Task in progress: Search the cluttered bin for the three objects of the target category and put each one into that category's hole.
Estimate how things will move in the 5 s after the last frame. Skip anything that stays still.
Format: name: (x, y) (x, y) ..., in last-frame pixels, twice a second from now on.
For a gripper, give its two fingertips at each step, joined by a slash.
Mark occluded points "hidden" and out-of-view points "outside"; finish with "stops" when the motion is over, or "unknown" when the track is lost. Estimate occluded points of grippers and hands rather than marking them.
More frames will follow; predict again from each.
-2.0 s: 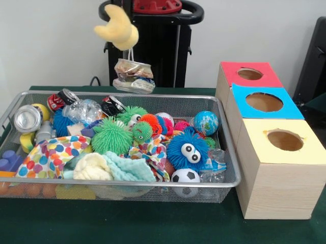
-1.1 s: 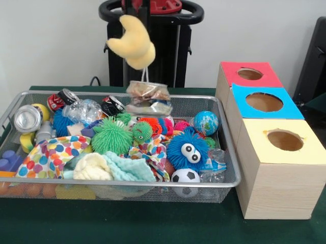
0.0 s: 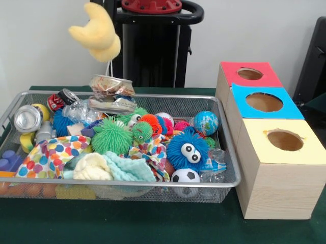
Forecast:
yellow plush duck: (97, 34) (100, 41) (101, 48) (120, 49) (158, 45) (157, 53) (118, 62) (72, 65) (97, 69) (132, 59) (133, 45)
crushed metal can: (112, 95) (117, 95) (116, 101) (134, 103) (172, 102) (167, 105) (132, 116) (90, 118) (112, 117) (147, 102) (144, 82)
gripper: (96, 24)/(96, 24) (99, 31)/(99, 31) (96, 39)/(96, 39) (114, 40)/(114, 40) (155, 36)/(155, 36) (157, 43)/(157, 43) (119, 52)/(119, 52) (74, 56)/(74, 56) (91, 59)/(91, 59) (135, 53)/(135, 53) (134, 32)/(134, 32)

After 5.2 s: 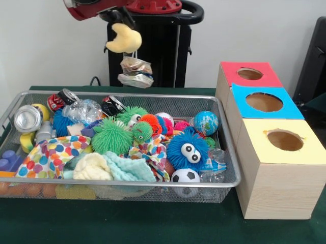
yellow plush duck: (125, 40) (102, 48) (49, 84) (41, 57) (68, 26) (57, 26) (82, 30) (78, 32) (66, 38) (65, 46) (68, 52)
crushed metal can: (136, 73) (116, 83) (67, 134) (64, 111) (95, 92) (78, 94) (99, 69) (92, 86) (82, 80) (81, 87) (83, 96)
gripper: (124, 30)/(124, 30) (106, 36)/(106, 36) (52, 78)/(52, 78) (38, 52)/(38, 52) (81, 13)/(81, 13) (48, 20)/(48, 20) (81, 20)/(81, 20) (76, 23)/(76, 23) (63, 28)/(63, 28) (62, 37)/(62, 37) (66, 43)/(66, 43)

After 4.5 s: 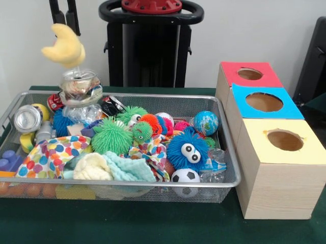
yellow plush duck: (65, 47) (69, 53) (81, 67) (96, 72) (97, 75) (101, 80) (101, 92) (92, 125) (69, 169) (50, 186) (50, 184)
crushed metal can: (81, 88) (84, 97) (94, 108) (108, 107) (109, 107) (110, 108) (113, 112) (105, 118) (66, 146) (70, 161) (68, 163)
polka dot cloth: (50, 157) (50, 157) (50, 157) (50, 157) (50, 157) (50, 157) (50, 157) (48, 159) (40, 165) (37, 164) (37, 164)
gripper: (63, 38)/(63, 38) (66, 43)/(66, 43) (75, 60)/(75, 60) (93, 61)/(93, 61) (95, 65)/(95, 65) (100, 70)/(100, 70) (99, 81)/(99, 81) (91, 117)/(91, 117) (64, 171)/(64, 171) (46, 176)/(46, 176) (48, 174)/(48, 174)

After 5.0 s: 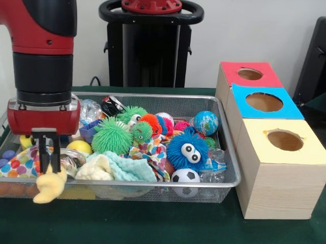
yellow plush duck: (50, 184) (48, 185) (28, 197) (48, 185) (82, 147) (87, 145) (102, 122) (117, 76) (100, 124) (2, 168) (33, 155)
crushed metal can: (68, 163) (68, 162) (53, 211) (66, 211) (81, 199) (84, 198) (105, 163) (127, 107) (112, 108) (10, 230) (53, 154)
gripper: (48, 174)/(48, 174) (47, 173)/(47, 173) (27, 184)/(27, 184) (43, 180)/(43, 180) (84, 136)/(84, 136) (90, 136)/(90, 136) (100, 119)/(100, 119) (115, 66)/(115, 66) (101, 105)/(101, 105) (6, 156)/(6, 156) (26, 144)/(26, 144)

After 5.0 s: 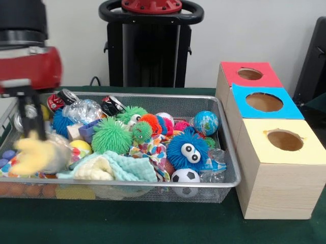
yellow plush duck: (33, 155) (130, 109) (137, 97) (126, 112) (120, 99) (126, 59) (138, 49) (148, 65) (144, 102) (137, 116) (130, 117)
crushed metal can: (53, 154) (138, 144) (135, 129) (126, 142) (125, 136) (128, 103) (138, 94) (148, 110) (142, 146) (137, 156) (131, 156)
gripper: (3, 145)/(3, 145) (115, 113)/(115, 113) (134, 87)/(134, 87) (128, 102)/(128, 102) (119, 96)/(119, 96) (120, 53)/(120, 53) (131, 37)/(131, 37) (143, 48)/(143, 48) (141, 89)/(141, 89) (135, 105)/(135, 105) (127, 108)/(127, 108)

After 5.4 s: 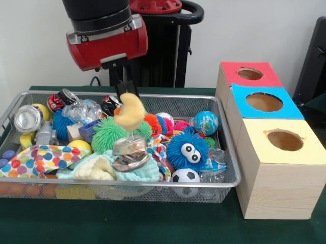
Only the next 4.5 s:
yellow plush duck: (130, 113) (135, 98) (100, 87) (97, 64) (99, 55) (90, 58) (71, 70) (63, 78) (57, 99) (53, 112)
crushed metal can: (130, 154) (137, 138) (99, 127) (102, 101) (107, 91) (97, 96) (76, 108) (69, 112) (71, 130) (74, 140)
gripper: (126, 103)/(126, 103) (131, 88)/(131, 88) (103, 82)/(103, 82) (92, 54)/(92, 54) (96, 45)/(96, 45) (89, 47)/(89, 47) (68, 60)/(68, 60) (61, 66)/(61, 66) (57, 89)/(57, 89) (51, 103)/(51, 103)

